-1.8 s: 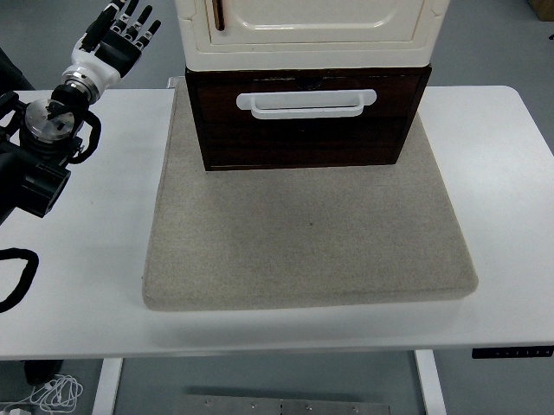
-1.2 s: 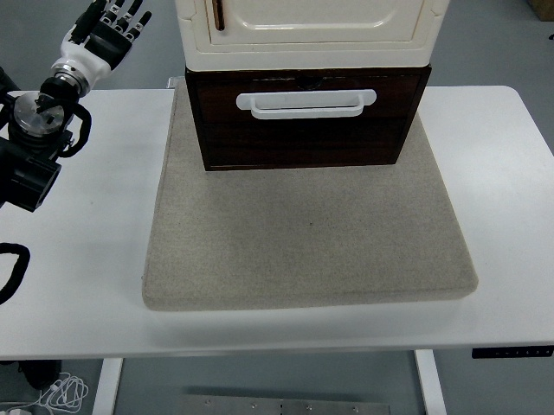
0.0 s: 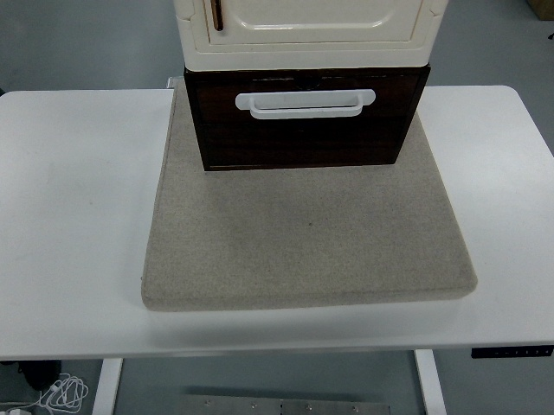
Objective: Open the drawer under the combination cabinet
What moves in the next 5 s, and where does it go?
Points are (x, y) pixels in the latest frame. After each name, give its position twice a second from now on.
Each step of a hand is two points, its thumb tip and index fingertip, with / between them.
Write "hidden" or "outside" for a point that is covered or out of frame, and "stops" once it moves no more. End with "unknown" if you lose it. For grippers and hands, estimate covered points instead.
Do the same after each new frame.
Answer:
black and white robot hand: outside outside outside (338, 18)/(381, 0) (294, 92)/(347, 38) (271, 144)/(325, 74) (277, 157)/(324, 95) (277, 152)/(320, 93) (281, 145)/(320, 87) (288, 145)/(325, 87) (292, 146)/(329, 91)

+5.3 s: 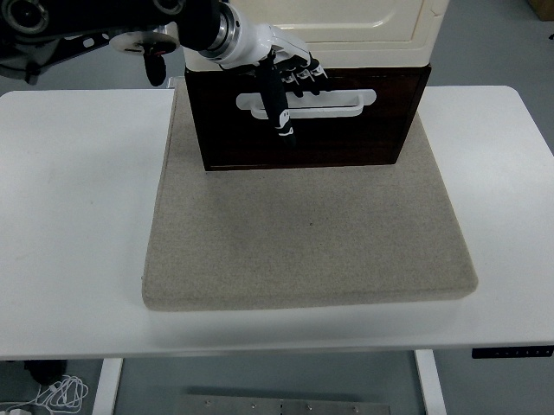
dark wooden drawer with white handle: (307, 101) (307, 101) (307, 101) (307, 101) (308, 104) (309, 106) (310, 109) (311, 113) (312, 117) (313, 120) (315, 124)
black and white robot hand: (292, 144)/(328, 89) (298, 153)/(335, 98) (300, 156)/(337, 101) (301, 157)/(336, 103) (300, 167)/(335, 113) (300, 170)/(336, 117) (299, 177)/(339, 125) (295, 183)/(340, 133) (291, 188)/(340, 141) (288, 194)/(341, 148) (293, 201)/(349, 156)

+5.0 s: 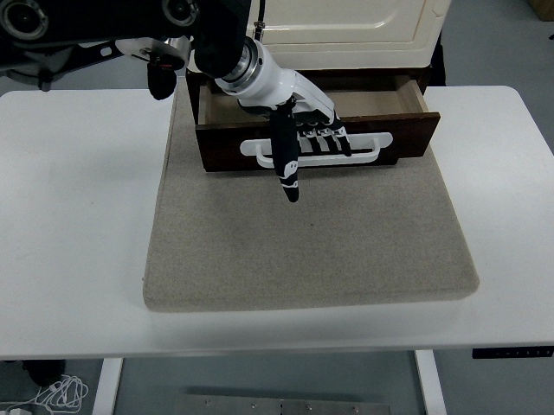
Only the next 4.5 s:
black and white robot hand: (293, 201)/(349, 156) (297, 208)/(355, 163) (310, 189)/(378, 141) (380, 118)/(474, 46) outside outside outside outside (63, 3)/(83, 0) (86, 18)/(103, 1)

